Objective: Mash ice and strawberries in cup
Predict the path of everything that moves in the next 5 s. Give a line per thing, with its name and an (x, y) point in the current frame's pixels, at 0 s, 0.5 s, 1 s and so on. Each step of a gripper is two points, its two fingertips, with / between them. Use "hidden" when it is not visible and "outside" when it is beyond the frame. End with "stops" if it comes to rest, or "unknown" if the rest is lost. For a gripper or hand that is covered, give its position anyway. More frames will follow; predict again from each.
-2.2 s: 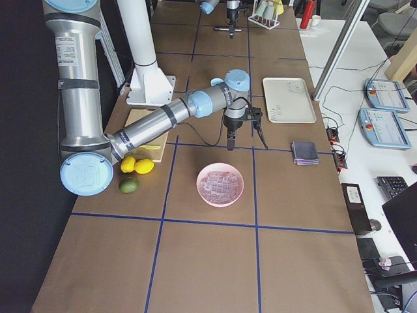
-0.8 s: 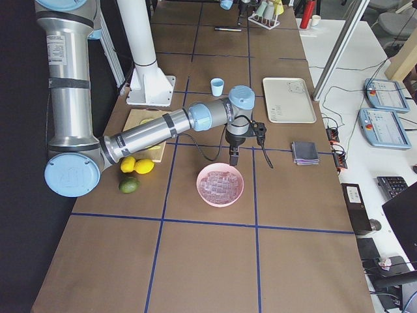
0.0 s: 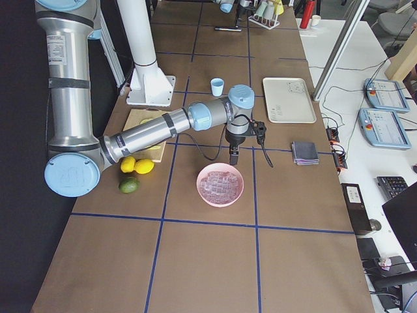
metal muddler with black tip: (228, 29) (228, 29) (229, 29) (229, 29) (229, 31) (228, 34) (227, 37) (231, 50) (231, 59) (226, 63) (221, 68)
robot's left gripper: (233, 25)/(233, 31) (231, 28)/(231, 33) (230, 30)/(230, 34) (231, 32)/(231, 34) (236, 30)/(235, 31) (235, 30)/(234, 31) (234, 38)/(232, 39) (238, 50)/(235, 51) (236, 53)/(233, 54) (230, 57)/(226, 58) (224, 62)/(220, 63)

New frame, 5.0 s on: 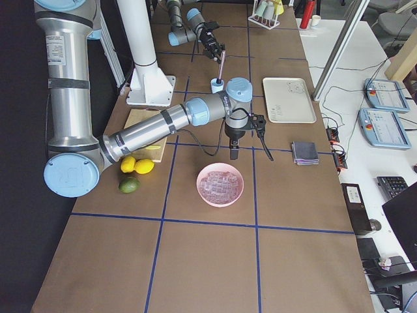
metal muddler with black tip: (221, 68) (220, 70) (220, 73) (220, 74) (220, 72) (222, 67) (226, 61) (237, 49) (238, 38) (231, 28) (226, 25)
robot's left gripper: (224, 62)/(220, 63) (223, 65)/(219, 66) (223, 67)/(219, 68) (223, 67)/(219, 68) (223, 66)/(219, 68) (222, 60)/(218, 62) (233, 51)/(229, 53) (244, 41)/(241, 43) (245, 33)/(243, 35) (236, 24)/(235, 26) (229, 25)/(229, 27)

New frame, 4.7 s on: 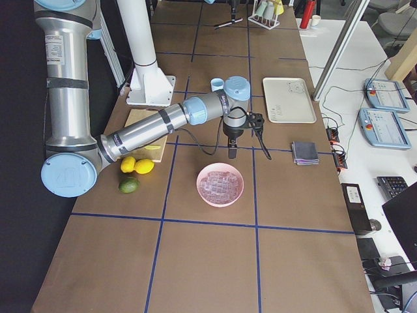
robot's left gripper: (232, 23)/(231, 25) (228, 27)/(228, 29) (228, 29)/(228, 31) (227, 29)/(227, 31) (228, 28)/(228, 32) (230, 23)/(230, 30) (233, 8)/(233, 14) outside/(232, 1) stops
robot's right gripper: (232, 139)/(231, 157) (231, 140)/(231, 157) (231, 139)/(231, 157) (231, 139)/(231, 157) (231, 139)/(231, 156) (231, 139)/(231, 157) (228, 150)/(228, 168) (222, 175)/(223, 196) (218, 179)/(218, 201) (213, 186)/(215, 208) (211, 191)/(213, 213)

